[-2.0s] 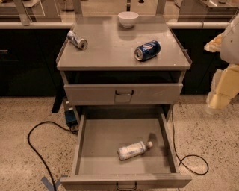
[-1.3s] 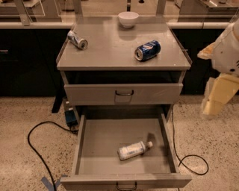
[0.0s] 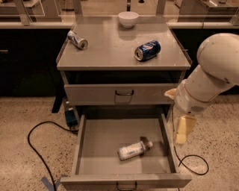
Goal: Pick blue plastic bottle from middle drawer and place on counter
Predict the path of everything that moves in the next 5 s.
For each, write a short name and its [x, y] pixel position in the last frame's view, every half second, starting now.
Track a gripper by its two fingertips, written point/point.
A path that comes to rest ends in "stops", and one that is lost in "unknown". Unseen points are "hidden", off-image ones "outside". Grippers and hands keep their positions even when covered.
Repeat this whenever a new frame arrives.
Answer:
robot gripper with yellow fingers: [178, 145]/[165, 94] [168, 152]/[160, 104] [164, 154]/[160, 109] [160, 155]/[159, 113] [156, 155]/[154, 115] [148, 158]/[146, 120] [146, 160]/[145, 124] [144, 161]/[144, 125] [138, 164]/[141, 128] [133, 166]/[138, 131] [132, 168]/[137, 135]

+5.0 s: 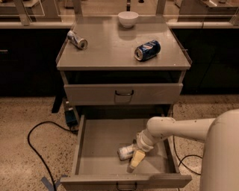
robot gripper with yellow fingers: [132, 168]/[137, 135] [131, 168]/[137, 136] [129, 168]/[135, 136] [127, 167]/[133, 136] [127, 167]/[133, 135] [129, 166]/[135, 135] [130, 165]/[137, 134] [133, 165]/[139, 135] [134, 166]/[140, 137] [134, 164]/[139, 142] [134, 160]/[137, 147]

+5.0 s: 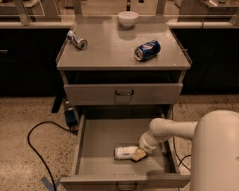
blue-labelled plastic bottle: [131, 153] [125, 152] [114, 146] [102, 132] [92, 112] [91, 110] [84, 98] [74, 70] [82, 51] [98, 36] [105, 30]
robot gripper with yellow fingers: [134, 160]/[137, 147] [129, 159]/[132, 146] [118, 154]/[122, 140] [107, 142]/[112, 125] [95, 122]/[102, 103] [94, 121]/[100, 102] [88, 109]/[94, 90] [79, 81]/[85, 62] [85, 62]/[91, 44] [100, 48]/[104, 31] [106, 42]/[111, 26]

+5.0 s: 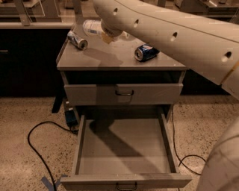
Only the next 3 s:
blue-labelled plastic bottle: [105, 30] [106, 32] [112, 37] [118, 45] [121, 47] stops
robot gripper with yellow fingers: [106, 42]/[111, 26] [107, 43]/[112, 28] [114, 47]/[118, 33] [119, 54]/[124, 40] [121, 56]/[126, 42] [122, 56]/[127, 40] [122, 56]/[128, 37]

